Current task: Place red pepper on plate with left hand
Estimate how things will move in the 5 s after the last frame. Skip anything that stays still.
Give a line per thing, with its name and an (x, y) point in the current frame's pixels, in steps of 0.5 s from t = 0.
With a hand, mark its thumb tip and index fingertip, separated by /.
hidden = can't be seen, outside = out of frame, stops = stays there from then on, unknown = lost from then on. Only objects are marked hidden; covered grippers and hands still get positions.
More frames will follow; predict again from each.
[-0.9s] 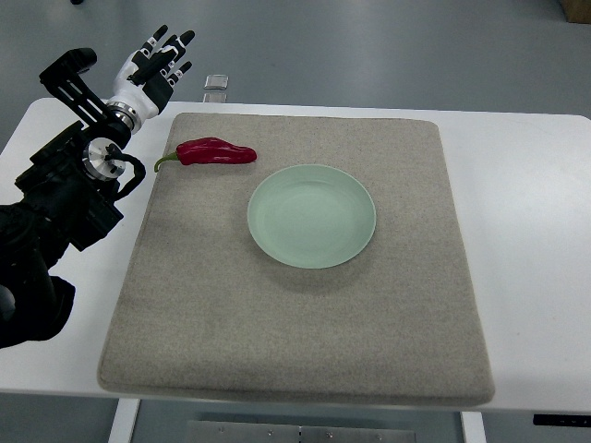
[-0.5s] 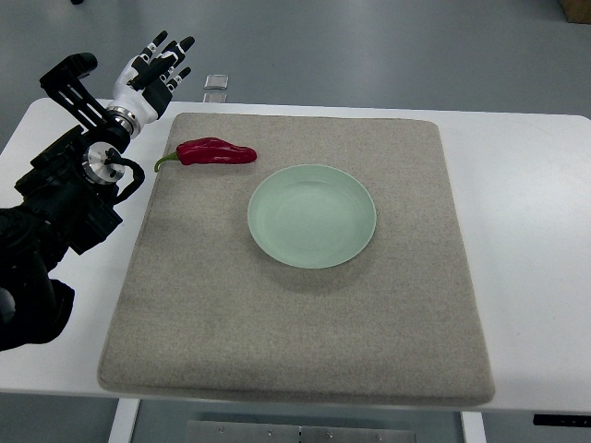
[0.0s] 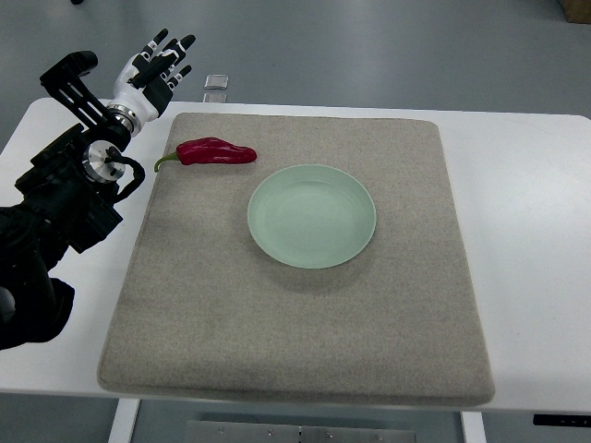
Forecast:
red pepper: (211, 152) (211, 152) (211, 152) (211, 152) (211, 152) (211, 152) (211, 152) (211, 152) (211, 156) (210, 160) (230, 160)
left robot hand: (193, 37)/(166, 30) (202, 35)/(175, 28) (233, 52)/(207, 31) (251, 99)/(242, 54) (232, 143)/(244, 90) (218, 161)/(242, 106) (213, 169)/(240, 115) (217, 175)/(243, 125) (220, 171)/(239, 139) (223, 166)/(235, 152) (244, 167)/(256, 154)

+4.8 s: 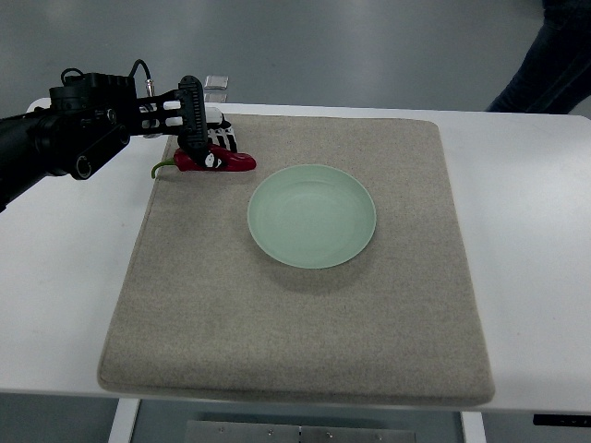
red pepper: (210, 160) (257, 162) (303, 163) (318, 192) (318, 204) stops
left robot hand: (224, 166)/(235, 153) (270, 169)/(283, 156) (316, 172)/(331, 158) (331, 200)/(348, 188) (325, 207)/(351, 185) (301, 168)/(322, 132) (266, 98)/(265, 52) (231, 42)/(212, 1) (196, 12)/(165, 0) (168, 5)/(139, 2) (169, 5)/(144, 4)

